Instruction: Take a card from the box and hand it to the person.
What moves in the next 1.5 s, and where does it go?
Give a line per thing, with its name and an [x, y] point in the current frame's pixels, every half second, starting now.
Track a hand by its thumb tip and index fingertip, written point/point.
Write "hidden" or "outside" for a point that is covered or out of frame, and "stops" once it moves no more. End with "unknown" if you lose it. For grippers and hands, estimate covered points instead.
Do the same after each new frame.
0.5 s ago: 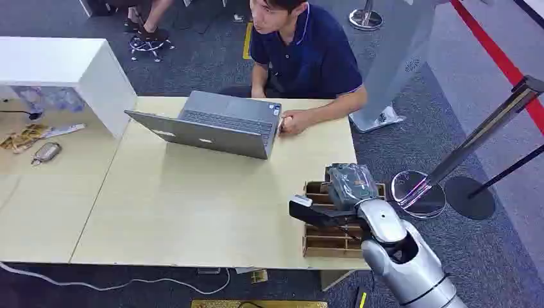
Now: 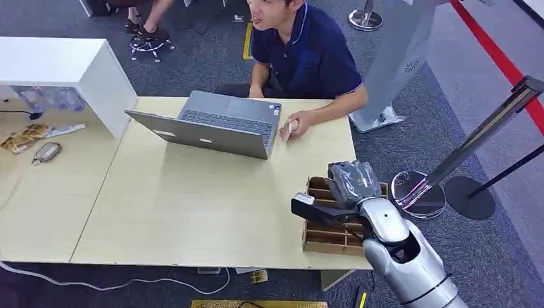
small tan card: hidden [344, 139] [347, 132] [349, 125]
small pale card: [289, 130] [328, 121] hidden hidden
robot hand: [330, 185]/[331, 171] [341, 153]/[342, 139] [347, 134]/[345, 123] [349, 127]/[343, 119]
human hand on the right: [286, 122]/[282, 130] [321, 121]/[313, 128] [335, 120]/[333, 131] [335, 119]/[340, 134]

